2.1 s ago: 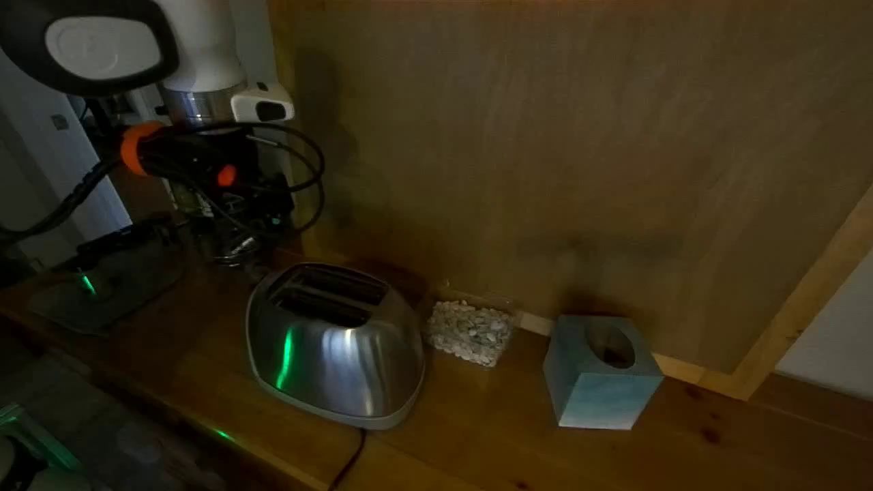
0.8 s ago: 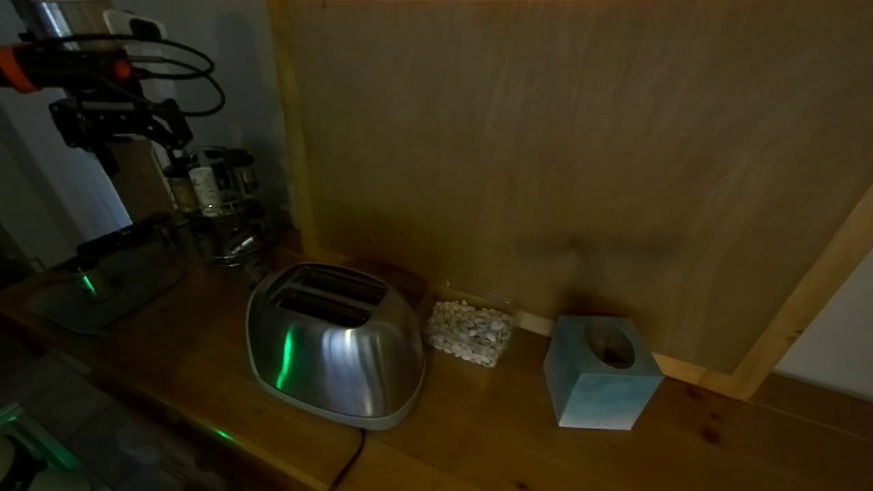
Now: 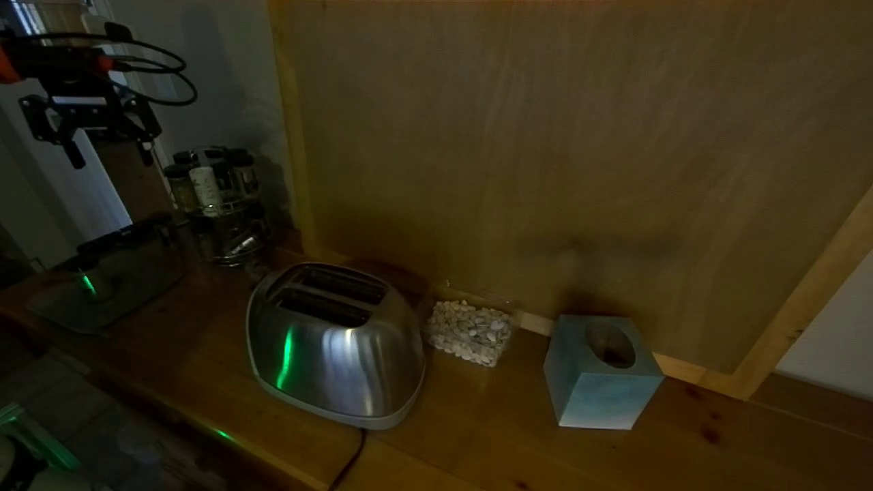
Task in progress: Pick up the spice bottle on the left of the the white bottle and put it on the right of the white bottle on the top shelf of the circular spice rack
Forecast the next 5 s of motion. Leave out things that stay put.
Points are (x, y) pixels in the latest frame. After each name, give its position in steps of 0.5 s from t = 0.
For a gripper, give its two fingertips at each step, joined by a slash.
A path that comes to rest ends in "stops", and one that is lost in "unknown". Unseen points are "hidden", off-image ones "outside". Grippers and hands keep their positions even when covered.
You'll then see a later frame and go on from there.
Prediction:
gripper: (148, 164)/(86, 166) (146, 165)/(87, 166) (161, 167)/(111, 166) (173, 166)/(127, 166) (177, 166)/(132, 166) (177, 169)/(144, 169) (186, 167)/(142, 168) (186, 169)/(144, 169) stops

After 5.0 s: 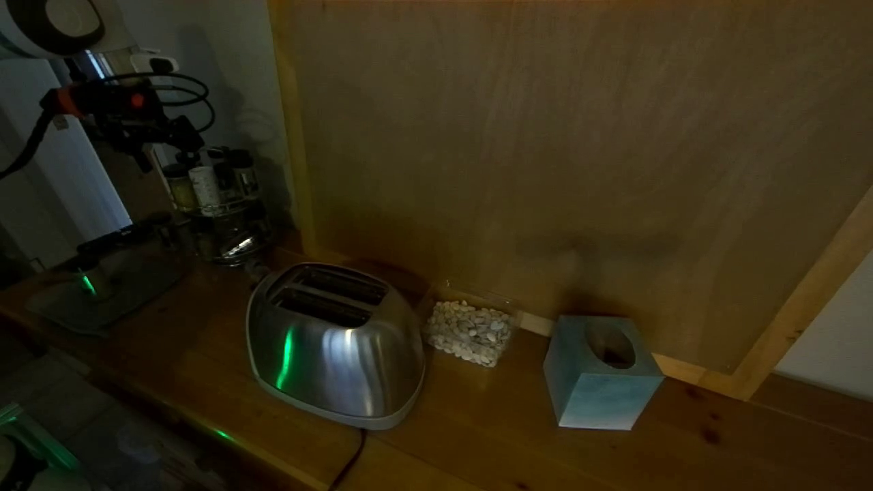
yellow spice bottle with black cap: (181, 188) (181, 188) (181, 188) (181, 188) (181, 188) (180, 187) (180, 184) (178, 170) (175, 146) (177, 129) (194, 123)
gripper: (192, 170)/(150, 171) (188, 166)/(147, 167) (186, 170)/(145, 170) (186, 170)/(145, 171) (186, 176)/(156, 176) (186, 180)/(163, 180) (186, 180)/(165, 180) (185, 159)/(164, 159) (177, 135)/(156, 136) (182, 115)/(160, 117) (193, 108)/(173, 111)

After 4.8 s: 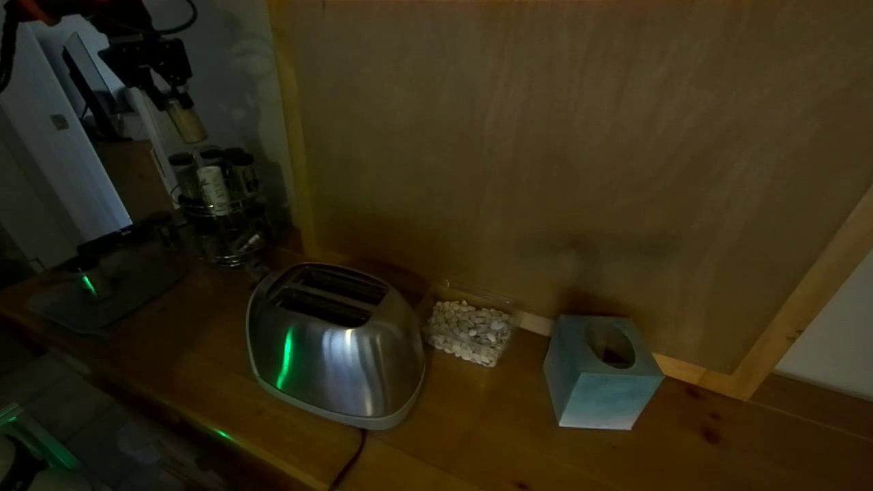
yellow spice bottle with black cap: (186, 120) (207, 128) (220, 146) (220, 162) (217, 176) (212, 181) (208, 184) (202, 187) stops
white bottle: (214, 191) (209, 191) (206, 191) (205, 191) (198, 192) (186, 193) (182, 192) (178, 191) stops
gripper: (188, 107)/(167, 109) (210, 117)/(190, 118) (222, 136)/(202, 137) (224, 153)/(204, 154) (220, 167)/(201, 167) (217, 173)/(197, 172) (216, 174)/(197, 172) (206, 183)/(187, 180) (202, 184)/(183, 181) (204, 188)/(176, 182) (208, 186)/(175, 178)

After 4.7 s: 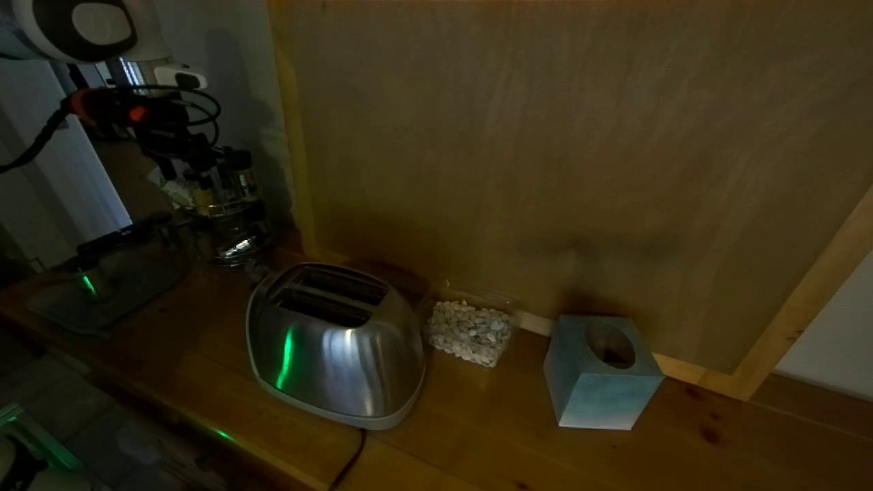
yellow spice bottle with black cap: (202, 191) (202, 190) (202, 190) (202, 190) (202, 190) (202, 190) (202, 190) (202, 190) (202, 190) (211, 190) (221, 188)
gripper: (206, 187)/(173, 179) (209, 185)/(177, 176) (205, 168)/(172, 160) (175, 159)/(154, 155) (147, 164)/(146, 164) (159, 172)/(158, 172) (167, 167)/(166, 167) (174, 164)/(173, 164) (177, 163)/(172, 163) (188, 157)/(162, 155) (190, 148)/(150, 144)

